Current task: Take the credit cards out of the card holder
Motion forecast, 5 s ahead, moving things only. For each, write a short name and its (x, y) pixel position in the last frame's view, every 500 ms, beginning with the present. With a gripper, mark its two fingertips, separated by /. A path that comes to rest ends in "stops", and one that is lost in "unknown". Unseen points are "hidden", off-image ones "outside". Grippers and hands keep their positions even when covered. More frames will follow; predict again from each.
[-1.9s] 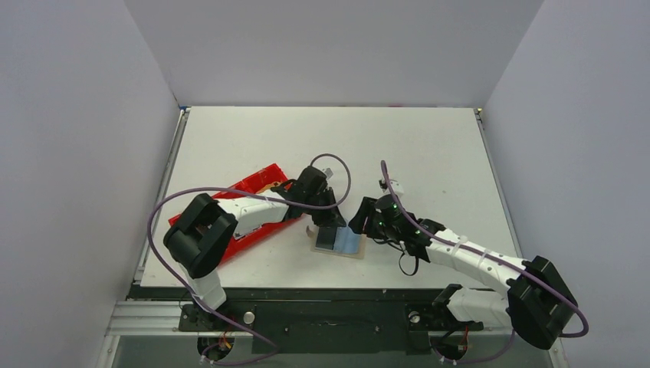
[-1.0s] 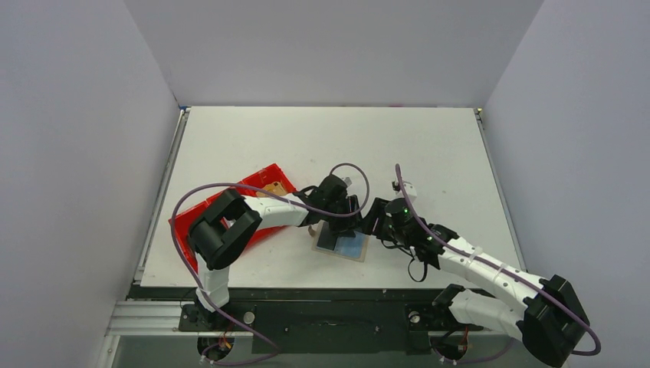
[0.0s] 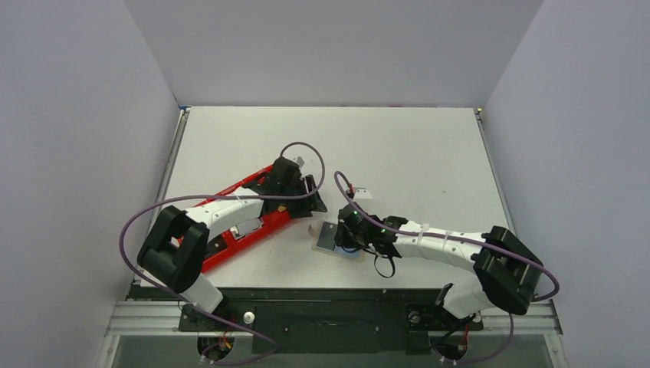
tan card holder with blue pockets: (339, 240) (340, 240) (341, 241) (341, 241) (341, 241) (348, 241) (356, 242) stops
dark grey credit card: (328, 236) (329, 236) (329, 236) (329, 236) (329, 236) (335, 237) (343, 239) stops
robot's left gripper: (314, 214)/(326, 209) (312, 225)/(318, 224) (324, 232)/(327, 231) (326, 226)/(334, 226) (319, 232)/(326, 233) (324, 236)/(324, 236) (334, 239)/(334, 239) stops
robot's right gripper: (337, 237)/(341, 238) (344, 245)/(346, 245) (352, 236)/(352, 236) (353, 233)/(354, 233) (353, 233)/(354, 233) (355, 232)/(356, 232) (350, 228)/(355, 229) (353, 240)/(356, 241) (350, 239)/(352, 240) (355, 239)/(357, 239) (356, 238)/(358, 239)

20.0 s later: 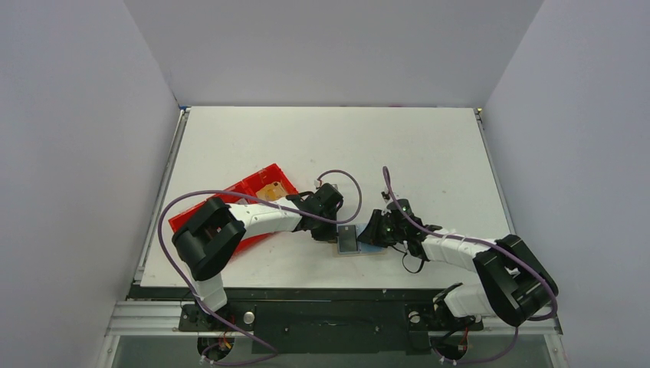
tan card holder with blue pockets: (360, 239) (360, 239) (359, 239) (359, 239) (359, 239) (359, 239) (356, 239) (350, 240) stops
robot's left gripper: (336, 240)/(336, 240) (336, 240)/(336, 240) (336, 240)/(336, 240) (336, 241)/(336, 241) (335, 241)/(335, 241) (335, 241)/(335, 241) (335, 241)/(335, 241) (322, 241)/(323, 241) (325, 237)/(327, 237) (327, 240)/(328, 240) (329, 240)/(329, 240)

